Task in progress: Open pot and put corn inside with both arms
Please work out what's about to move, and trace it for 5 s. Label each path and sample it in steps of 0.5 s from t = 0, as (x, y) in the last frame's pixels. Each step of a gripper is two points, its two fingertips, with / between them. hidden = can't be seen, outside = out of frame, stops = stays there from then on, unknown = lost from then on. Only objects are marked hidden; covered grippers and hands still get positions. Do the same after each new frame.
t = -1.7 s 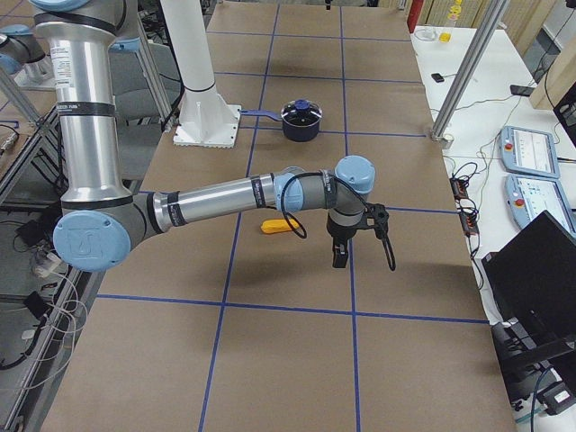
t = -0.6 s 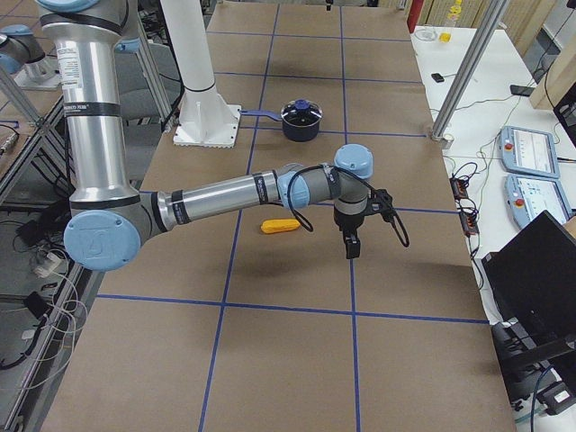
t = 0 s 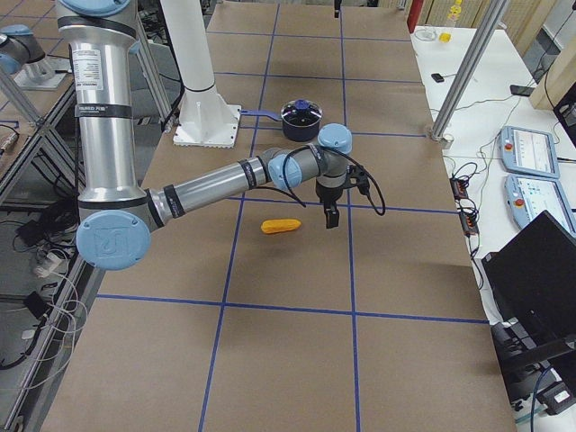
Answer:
yellow corn cob: (281, 226) (281, 226) (281, 226) (281, 226) (281, 226) (281, 226) (281, 226) (281, 225) (282, 223) (293, 202) (304, 177)
robot's left gripper: (334, 11)/(333, 17) (339, 23)/(339, 31) (332, 43)/(334, 53) (328, 53)/(329, 63) (326, 56)/(327, 66) (326, 56)/(327, 66) (326, 56)/(327, 66) (326, 56)/(327, 66) (326, 56)/(327, 66) (324, 59)/(325, 69) (311, 76)/(311, 86)
robot's right gripper: (325, 205)/(331, 228) (305, 184)/(308, 205) (291, 194)/(296, 214) (289, 208)/(294, 228) (286, 212)/(291, 232) (282, 217)/(288, 236) (281, 221)/(286, 235) (280, 220)/(284, 233) (281, 219)/(284, 226) (289, 206)/(292, 213) (307, 169)/(309, 176)

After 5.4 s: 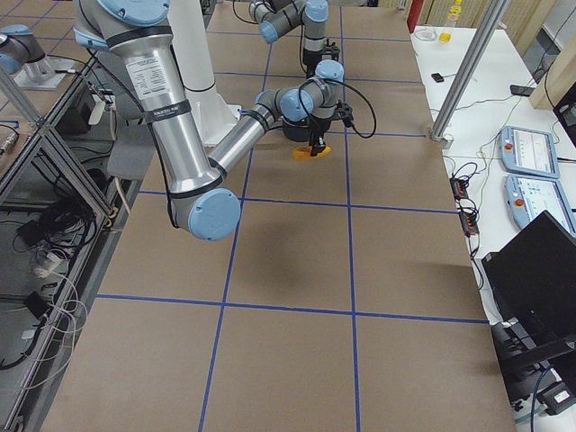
yellow corn cob: (311, 152) (310, 151) (309, 149) (308, 144) (305, 134) (302, 124) (301, 118) (301, 119) (300, 122) stops
robot's left gripper: (308, 84)/(307, 96) (303, 98)/(303, 110) (301, 101)/(301, 113) (301, 102)/(300, 113) (300, 102)/(300, 110) (307, 91)/(308, 98) (315, 71)/(314, 78) (318, 65)/(317, 72) (317, 62)/(316, 69) (317, 51)/(314, 57) (318, 49)/(316, 54)
robot's right gripper: (311, 149)/(313, 156) (310, 144)/(312, 150) (309, 144)/(311, 151) (308, 145)/(311, 151) (308, 144)/(311, 150) (304, 128)/(306, 134) (301, 109)/(303, 116) (304, 101)/(305, 107) (301, 94)/(305, 110) (304, 94)/(308, 111) (310, 96)/(315, 114)

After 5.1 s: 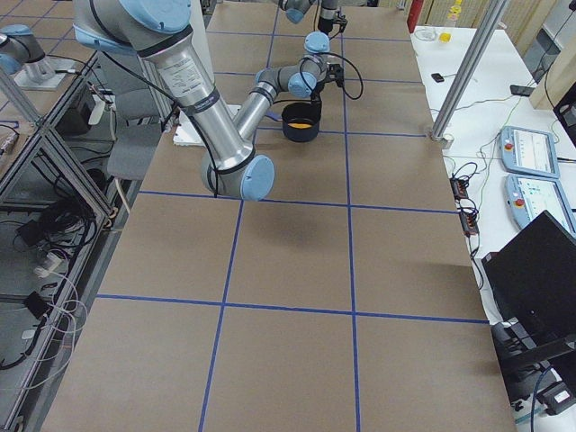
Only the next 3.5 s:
robot's left gripper: (319, 50)/(316, 55) (320, 50)/(316, 57) (325, 32)/(322, 39) (325, 10)/(322, 18) (325, 7)/(322, 15) stops
robot's right gripper: (311, 96)/(315, 114) (313, 96)/(317, 114) (329, 100)/(333, 119) (342, 122)/(347, 140) (352, 153)/(360, 172) (347, 189)/(353, 214) (325, 231)/(329, 258) (317, 242)/(319, 270)

